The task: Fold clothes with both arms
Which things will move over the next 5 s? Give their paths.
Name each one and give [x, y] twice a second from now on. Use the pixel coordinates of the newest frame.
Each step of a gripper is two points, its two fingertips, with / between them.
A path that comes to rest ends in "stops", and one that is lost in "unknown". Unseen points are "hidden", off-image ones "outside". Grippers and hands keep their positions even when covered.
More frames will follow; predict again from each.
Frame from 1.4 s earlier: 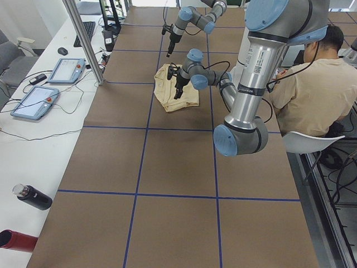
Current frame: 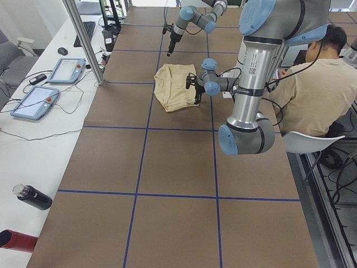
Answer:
pale yellow shirt: [175, 87] [175, 87] [175, 87] [173, 89] [165, 94] [157, 99] [153, 101] stops
robot's left gripper: [195, 104]/[196, 99] [195, 105]/[196, 100] [195, 103]/[195, 102] [190, 105]/[190, 104] [166, 113]/[166, 113] [131, 109]/[131, 109] [122, 98]/[122, 98] [118, 104]/[123, 97] [124, 112]/[131, 103] stops
robot's right gripper: [168, 56]/[169, 49] [168, 56]/[170, 49] [168, 56]/[170, 50] [169, 57]/[170, 50] [170, 58]/[171, 51] [170, 59]/[171, 52] [171, 59]/[172, 52] [172, 62]/[174, 55] [169, 71]/[173, 65] [167, 81]/[172, 75] [170, 85]/[172, 81]

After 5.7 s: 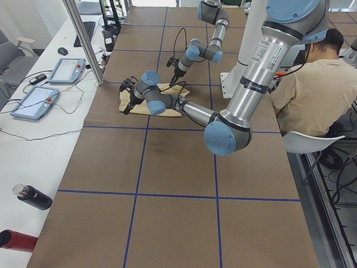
pale yellow shirt: [152, 100] [155, 97] [163, 91] [166, 88] stops
robot's right gripper: [170, 86]/[172, 84] [172, 82]/[173, 81] [179, 72]/[179, 72] [182, 72]/[182, 71] [181, 74]/[182, 68] [183, 74]/[184, 66] [180, 73]/[178, 65] [183, 79]/[180, 71] [188, 81]/[186, 72] [187, 82]/[184, 72] [186, 80]/[183, 71]

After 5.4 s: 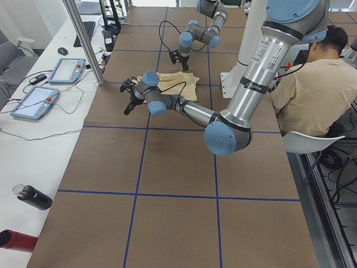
robot's right gripper: [185, 68]/[181, 61] [184, 63]/[180, 55] [173, 77]/[170, 68] [169, 81]/[167, 72] [169, 81]/[167, 75] [169, 78]/[169, 78] [172, 74]/[172, 74] [171, 73]/[169, 67] [162, 74]/[160, 65] [155, 75]/[154, 66] [151, 71]/[150, 62]

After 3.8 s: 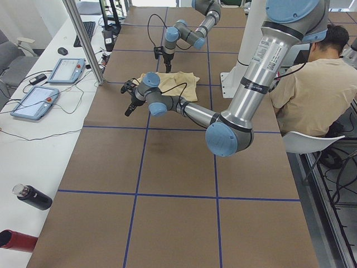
robot's left gripper: [127, 115]/[134, 106] [127, 115]/[135, 106] [127, 115]/[134, 105] [131, 108]/[138, 98] [158, 94]/[162, 82] [184, 94]/[185, 82] [190, 100]/[190, 93] [192, 102]/[192, 97] [193, 102]/[193, 98] stops
robot's right gripper: [166, 73]/[164, 64] [156, 75]/[155, 66] [153, 73]/[152, 64] [150, 67]/[149, 59] [165, 64]/[164, 56] [182, 67]/[181, 59] [185, 67]/[184, 59] stops

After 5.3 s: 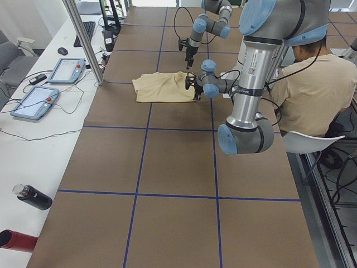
pale yellow shirt: [166, 88] [166, 88] [166, 88] [166, 88] [166, 88] [168, 87] [173, 85] [178, 83] [178, 83] [177, 84] [173, 84]
robot's left gripper: [195, 100]/[195, 100] [195, 99]/[195, 99] [194, 99]/[194, 99] [195, 99]/[195, 99] [195, 99]/[195, 99] [194, 99]/[194, 99] [195, 97]/[195, 96] [202, 86]/[202, 86] [209, 81]/[209, 81] [192, 83]/[192, 82] [172, 83]/[172, 83]
robot's right gripper: [187, 69]/[186, 61] [188, 75]/[188, 68] [187, 77]/[186, 72] [187, 77]/[186, 73] [187, 77]/[186, 74] [187, 76]/[187, 75] [187, 74]/[187, 74] [197, 67]/[197, 67] [202, 64]/[202, 64] [185, 66]/[185, 66] [171, 66]/[171, 66]

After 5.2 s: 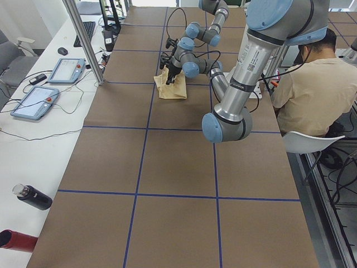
robot's left gripper: [168, 84]/[168, 84] [161, 89]/[161, 89] [154, 94]/[156, 88] [145, 99]/[151, 90] [144, 101]/[150, 92] stops
robot's right gripper: [168, 67]/[168, 67] [162, 69]/[162, 69] [159, 70]/[160, 65] [167, 73]/[168, 66] [174, 81]/[175, 72] [171, 84]/[172, 77] [160, 79]/[160, 73] [144, 73]/[144, 67] [149, 75]/[150, 67] [163, 81]/[165, 74] [162, 80]/[164, 73]

